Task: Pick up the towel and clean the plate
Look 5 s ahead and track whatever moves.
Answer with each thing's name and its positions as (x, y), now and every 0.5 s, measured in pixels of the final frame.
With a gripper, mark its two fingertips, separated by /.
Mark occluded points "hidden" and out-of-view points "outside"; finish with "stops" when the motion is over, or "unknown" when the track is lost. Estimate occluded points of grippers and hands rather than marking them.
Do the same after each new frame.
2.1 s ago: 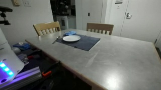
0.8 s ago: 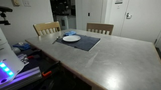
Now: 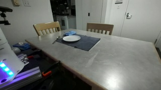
gripper: (67, 12)/(60, 12) (67, 11)/(60, 11) (68, 14)/(61, 14) (71, 20)/(64, 20) (70, 21)/(64, 21) (71, 28)/(66, 28) (71, 34)/(67, 33) (72, 34)/(67, 33) (71, 34)/(66, 33) (70, 35)/(67, 34) (69, 34)/(67, 34)

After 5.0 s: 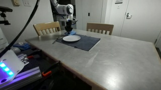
blue towel: (70, 33) (69, 30) (70, 26) (72, 25) (73, 26) (70, 31) (71, 34) (71, 37) (74, 38) (74, 37) (72, 37)
gripper: (69, 34)/(67, 34) (68, 31)/(67, 30) (68, 24)/(67, 24) (72, 24)/(71, 24) (72, 25)/(72, 25) (69, 30)/(68, 30) (67, 36)/(66, 35) (68, 38)/(67, 38) (73, 39)/(73, 39) (72, 38)/(72, 37) (69, 36)/(68, 36)

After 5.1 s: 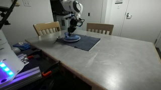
blue towel: (71, 37) (74, 36) (69, 35) (68, 36) (72, 37) (70, 36) (66, 37) (70, 38) (73, 37) (74, 35) (73, 34)
gripper: (69, 36)/(69, 36) (72, 36)/(72, 36) (67, 34)/(67, 34) (67, 34)/(67, 34) (71, 37)/(71, 37) (69, 35)/(69, 35) (64, 36)/(64, 36) (69, 39)/(68, 39) (72, 38)/(72, 38) (72, 34)/(71, 34) (70, 31)/(70, 31)

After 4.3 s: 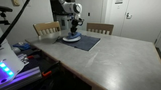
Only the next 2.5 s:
blue towel: (74, 35) (73, 34) (72, 34) stops
gripper: (72, 36)/(72, 36) (71, 32)/(70, 32) (69, 31)/(68, 31) (70, 32)/(68, 32) (71, 27)/(68, 26) (71, 25)/(67, 24)

